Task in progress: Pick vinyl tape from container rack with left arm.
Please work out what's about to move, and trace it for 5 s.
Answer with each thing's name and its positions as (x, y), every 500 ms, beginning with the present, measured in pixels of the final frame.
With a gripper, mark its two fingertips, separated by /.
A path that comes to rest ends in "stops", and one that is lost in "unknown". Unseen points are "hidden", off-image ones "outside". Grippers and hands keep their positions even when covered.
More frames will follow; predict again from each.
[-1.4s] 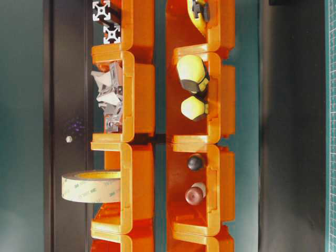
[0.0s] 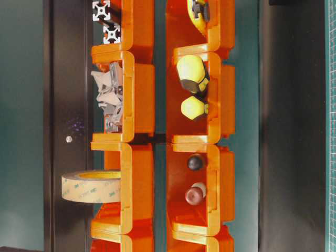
red vinyl tape roll: (106, 248) (106, 248) (106, 248) (83, 248) (14, 246) hidden (158, 212) (246, 197) (297, 188) hidden hidden
black robot gripper: outside outside outside outside outside outside (149, 219)/(157, 238) (222, 201)/(236, 222) (255, 184)/(277, 212) (245, 176)/(273, 212) outside

